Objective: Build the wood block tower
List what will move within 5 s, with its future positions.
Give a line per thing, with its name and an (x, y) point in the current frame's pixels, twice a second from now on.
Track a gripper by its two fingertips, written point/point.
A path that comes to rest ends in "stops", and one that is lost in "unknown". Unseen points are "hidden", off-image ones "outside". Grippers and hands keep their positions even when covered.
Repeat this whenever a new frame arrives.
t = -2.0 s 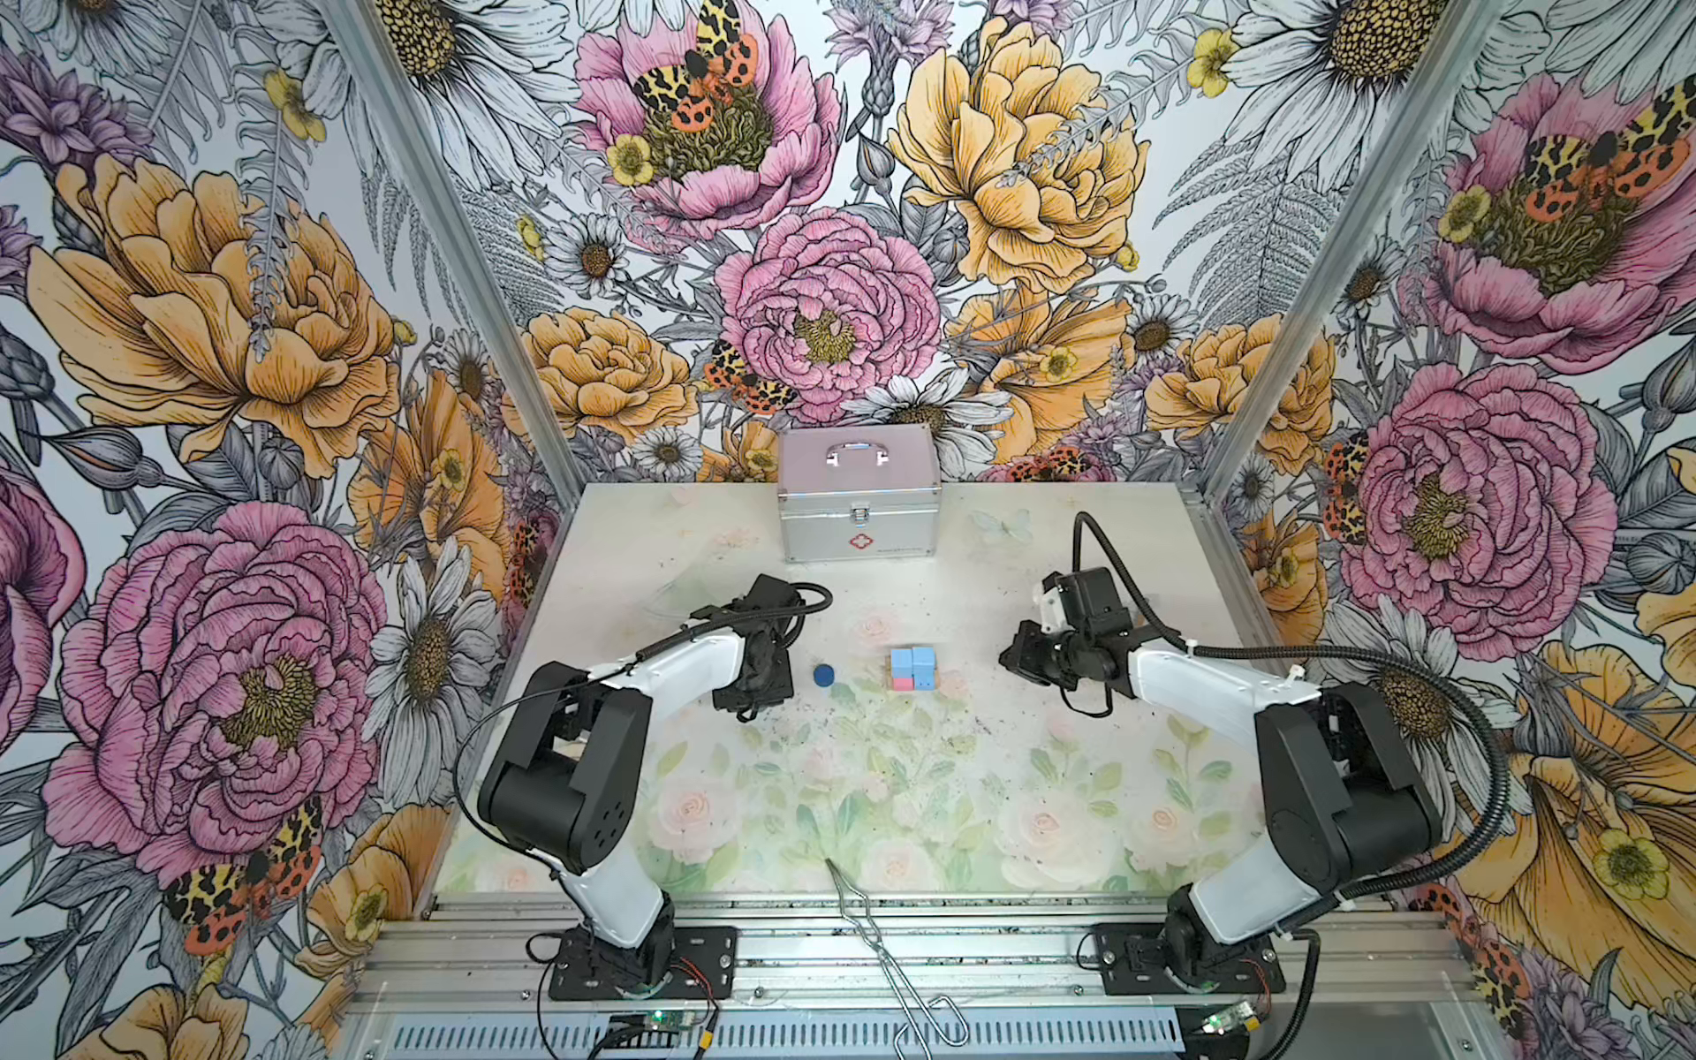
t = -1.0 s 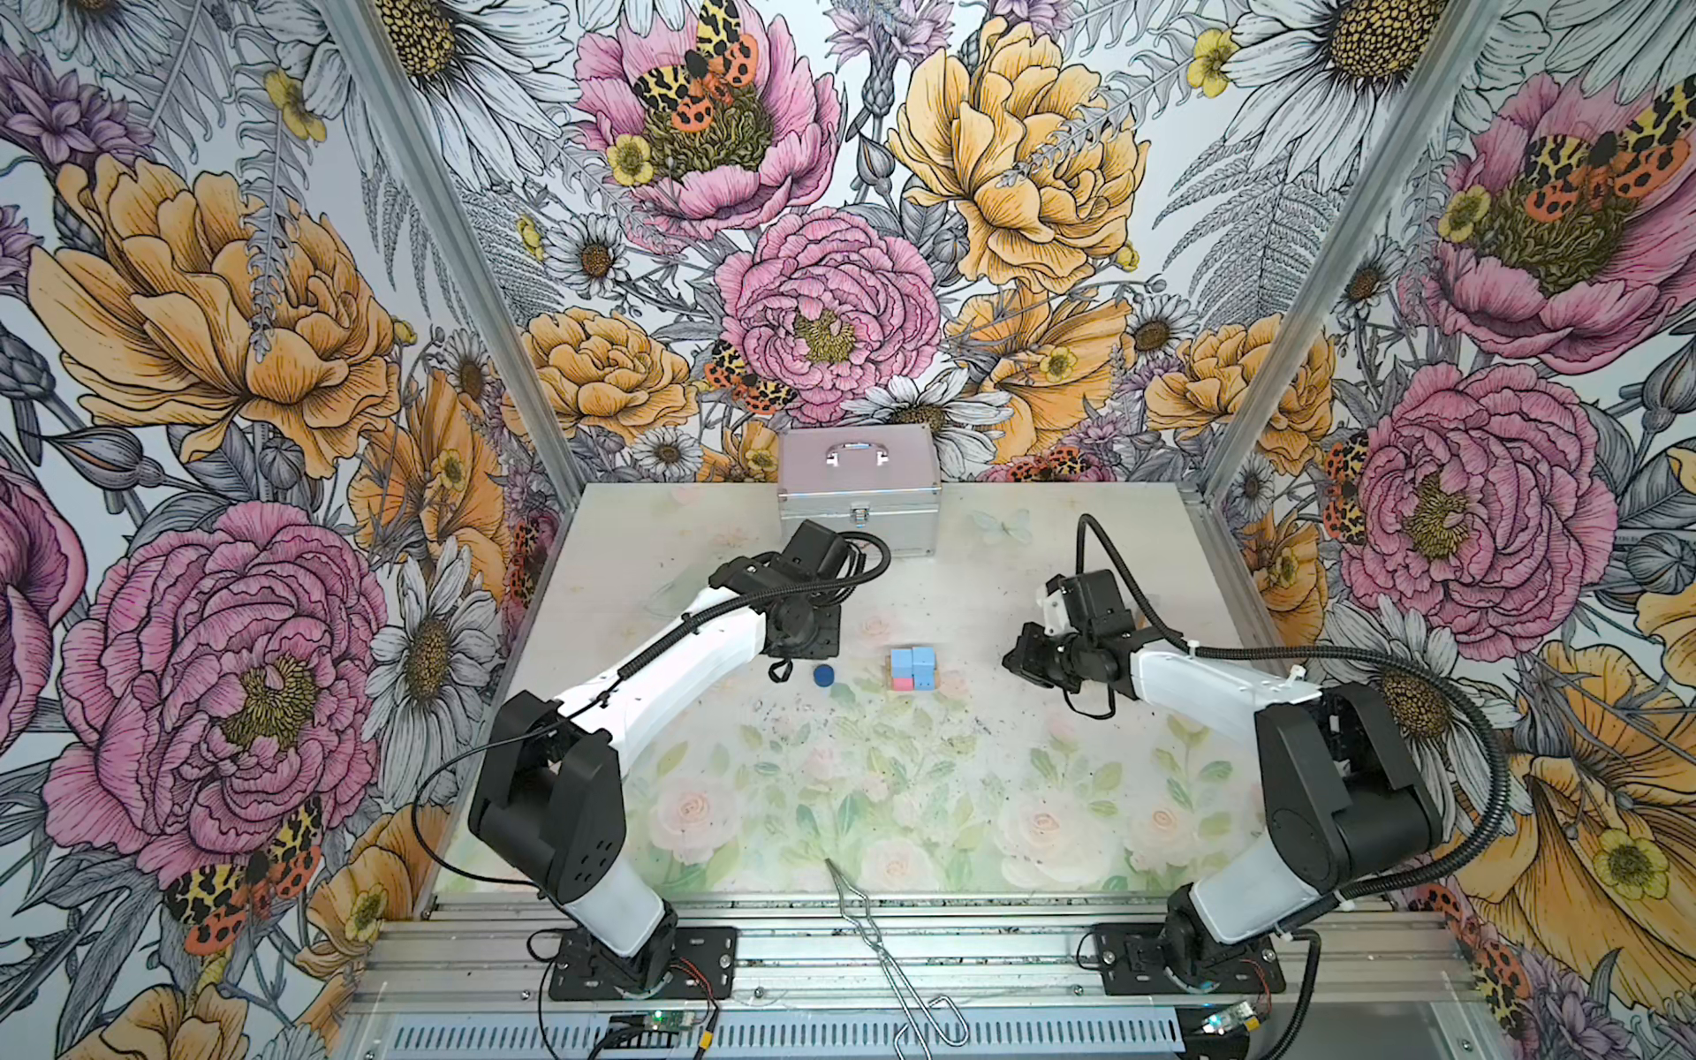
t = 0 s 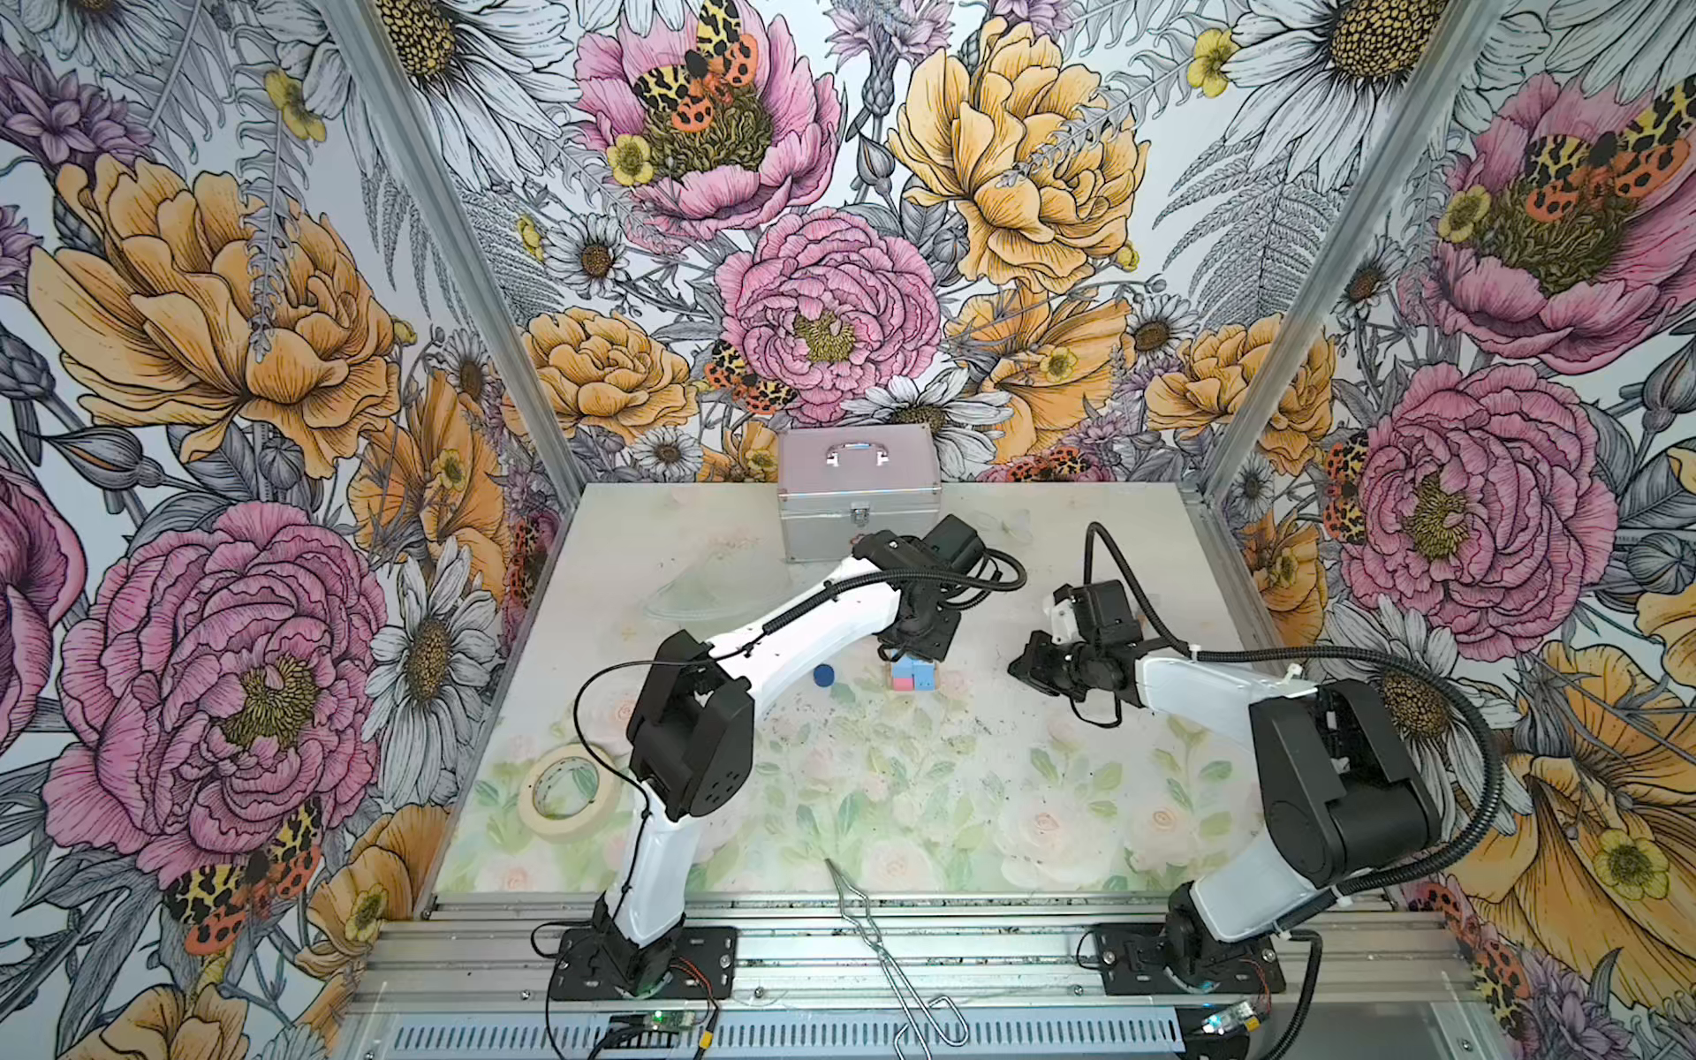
left gripper: (901, 647)/(925, 655) (901, 652)/(928, 660) (901, 652)/(928, 660) (901, 652)/(928, 660) (901, 650)/(928, 658) (901, 649)/(928, 657) (901, 649)/(928, 657) (897, 649)/(931, 659) (893, 649)/(933, 660) (886, 628)/(926, 638) (823, 608)/(864, 609)

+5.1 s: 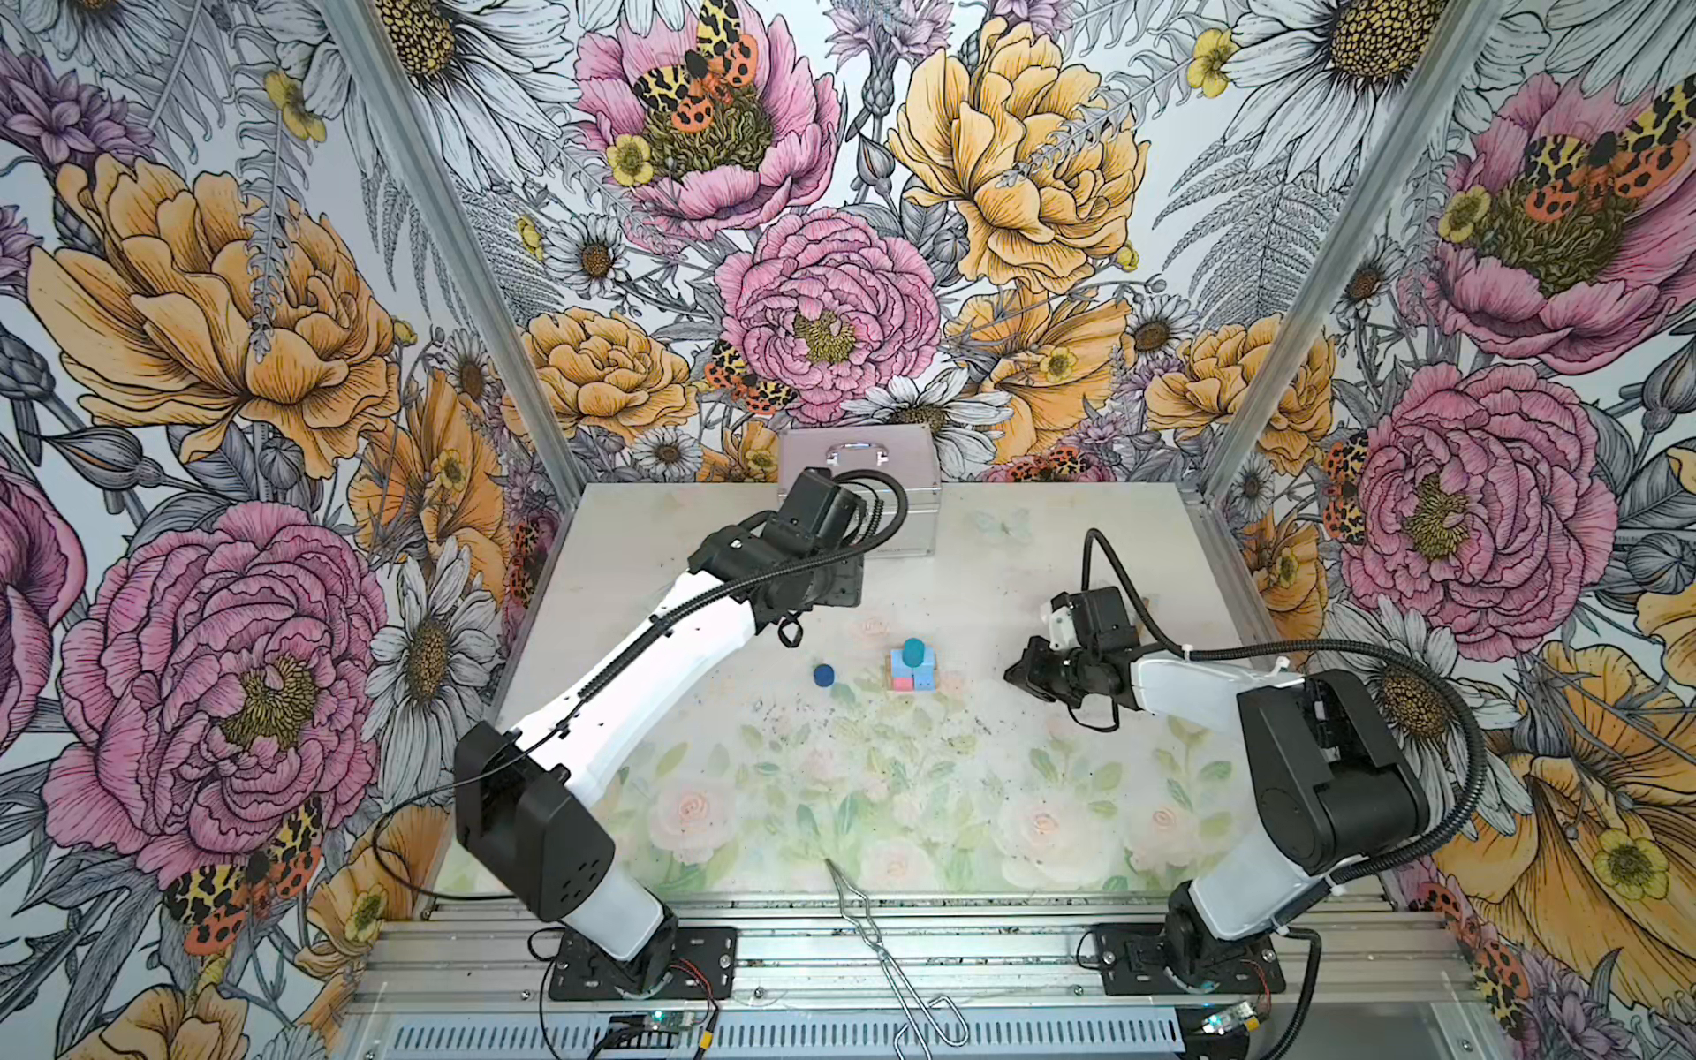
left gripper: (800, 604)/(843, 602) (758, 639)/(800, 628) (784, 655)/(827, 652) (800, 664)/(840, 665) (807, 669)/(845, 672) stops

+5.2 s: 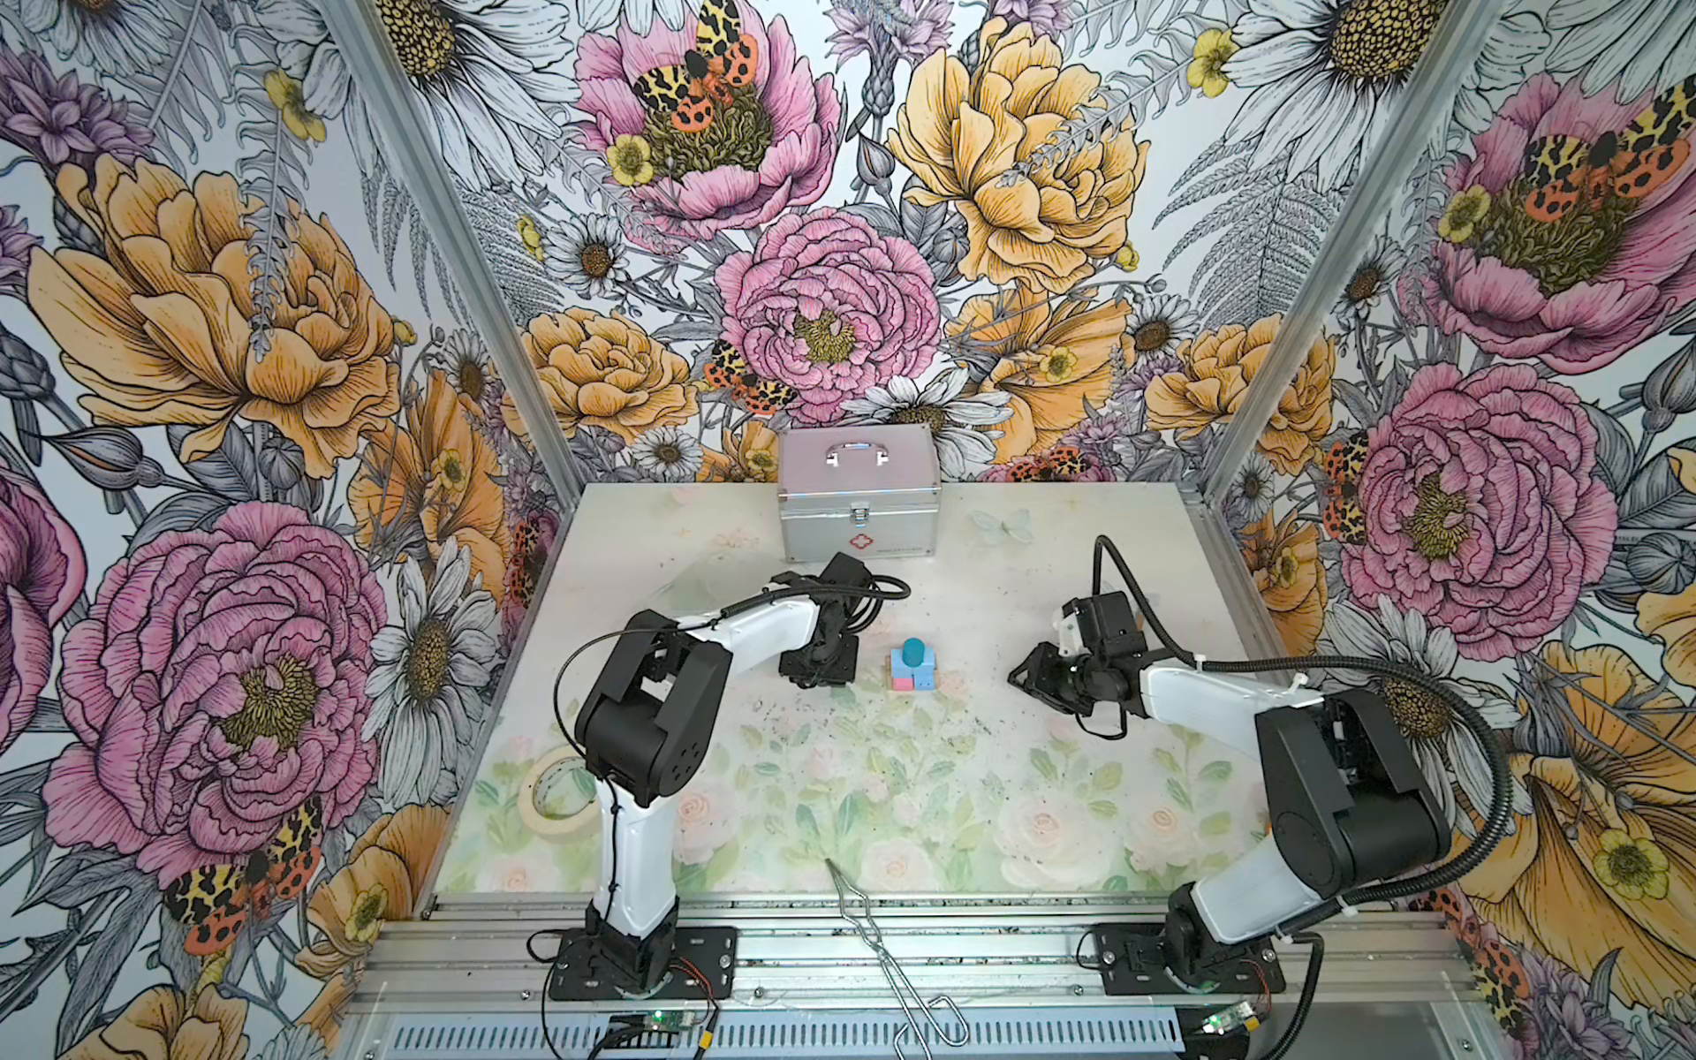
left gripper: (811, 676)/(837, 678) (811, 676)/(837, 678) (819, 652)/(843, 655) (847, 639)/(871, 644) (874, 630)/(898, 638) (895, 640)/(918, 648) stops

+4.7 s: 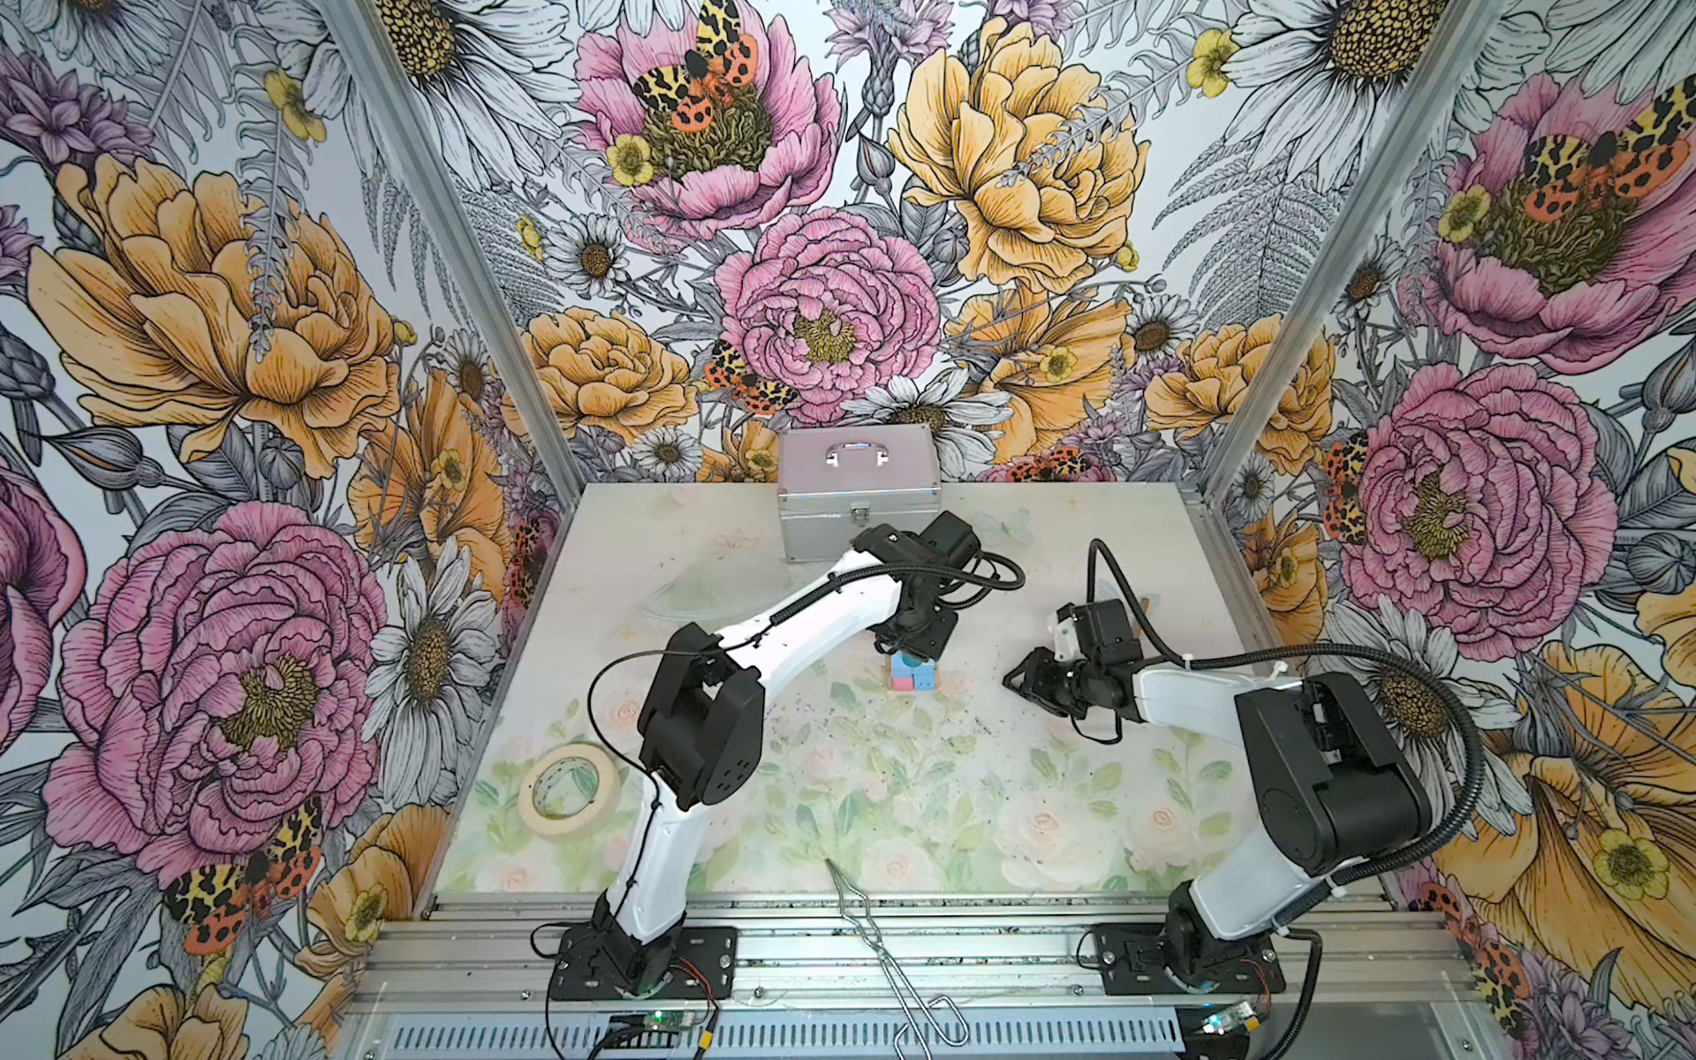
left gripper: (904, 641)/(925, 649) (904, 641)/(925, 649) (904, 641)/(925, 649) (904, 641)/(925, 649) (904, 641)/(925, 649) (900, 641)/(928, 651) (891, 633)/(930, 646) (867, 618)/(908, 626) (833, 613)/(868, 622) (815, 609)/(831, 640) (826, 645)/(827, 686)

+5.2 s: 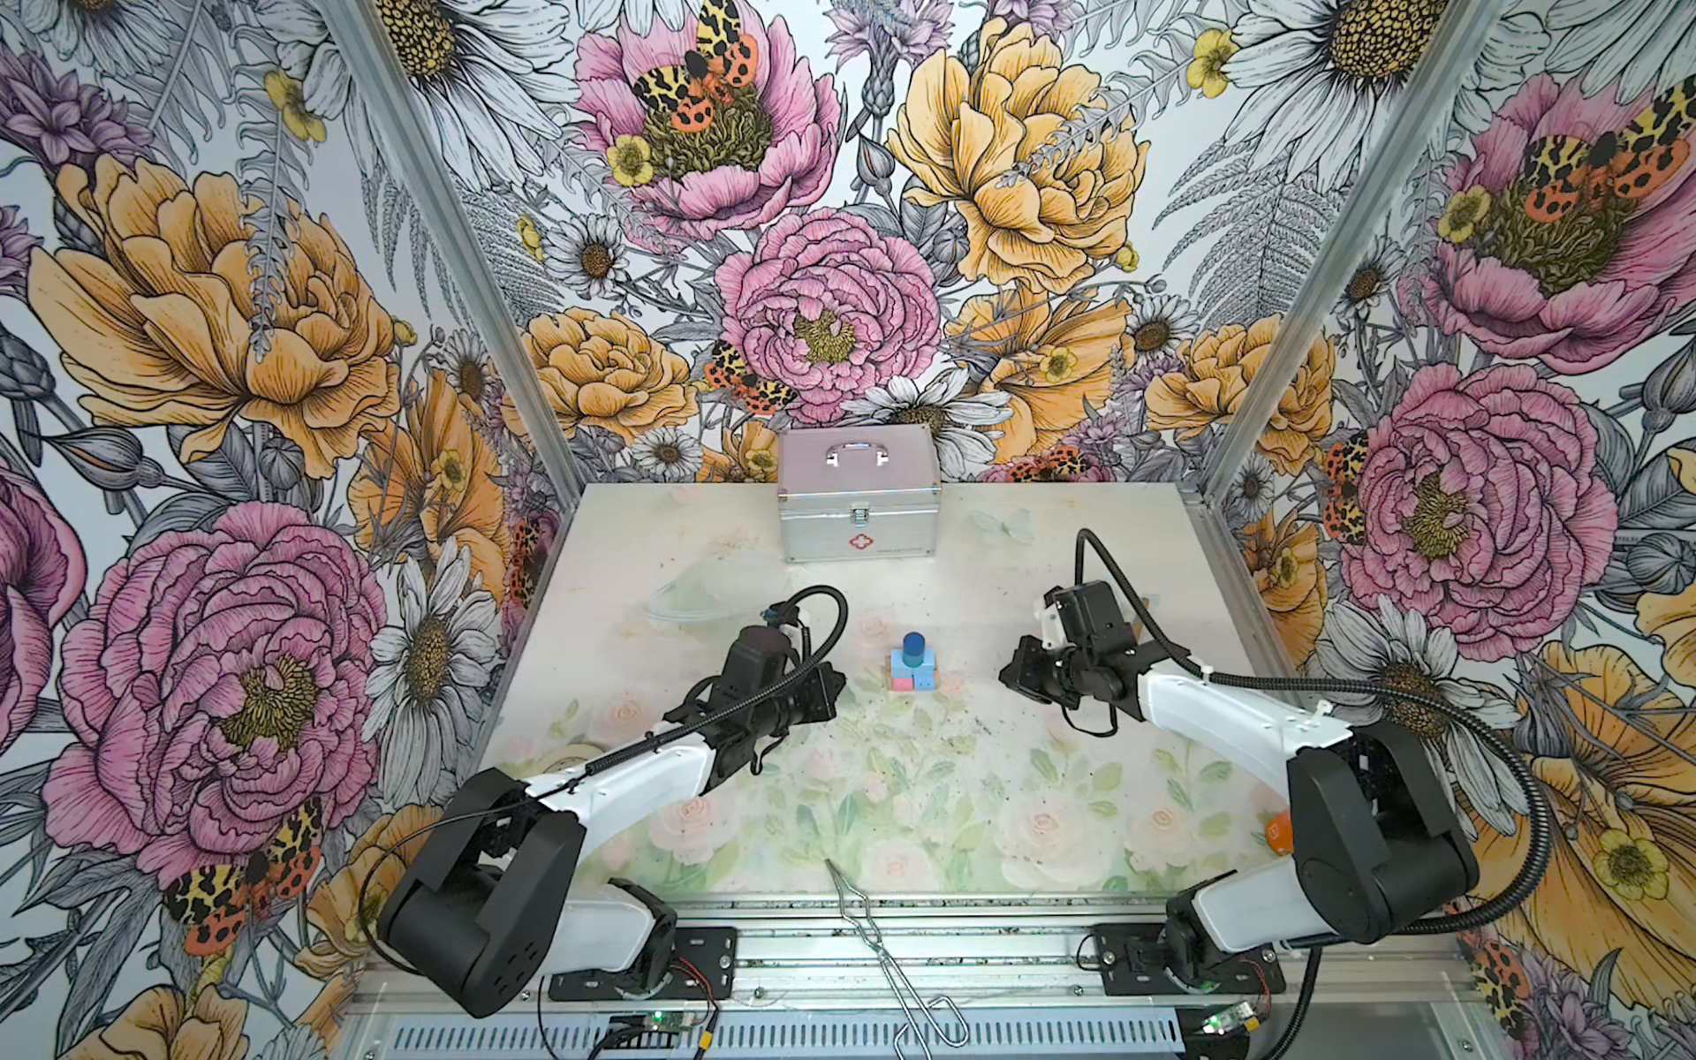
left gripper: (837, 670)/(835, 713) (877, 689)/(861, 737) (896, 697)/(869, 747) (904, 665)/(882, 718) (899, 675)/(882, 723) (896, 680)/(883, 725) (899, 676)/(888, 718) stops
right gripper: (999, 673)/(1007, 684) (970, 625)/(978, 636) stops

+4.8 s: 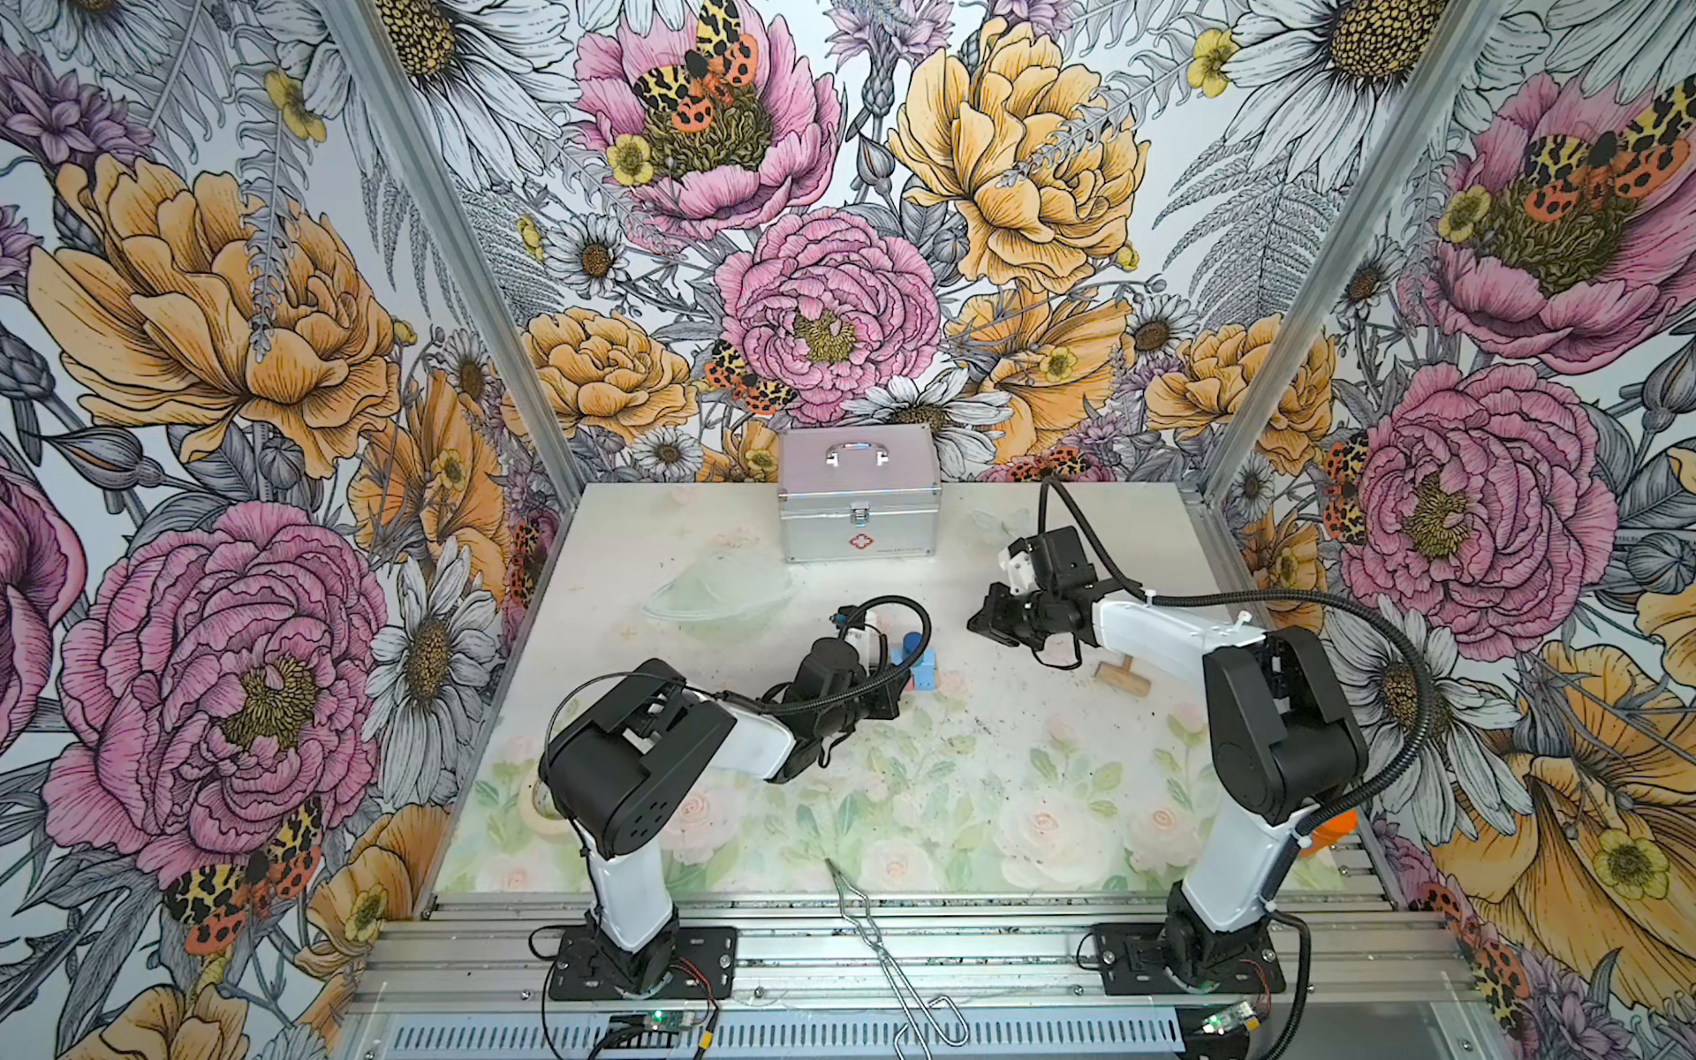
left gripper: (909, 670)/(896, 713) (906, 677)/(889, 725) (872, 653)/(864, 702) (872, 656)/(862, 698) (872, 660)/(861, 694) (877, 657)/(866, 689) stops
right gripper: (967, 620)/(975, 631) (971, 622)/(979, 632) (973, 632)/(981, 643) (964, 638)/(972, 649) (954, 644)/(962, 655) (943, 649)/(951, 660) stops

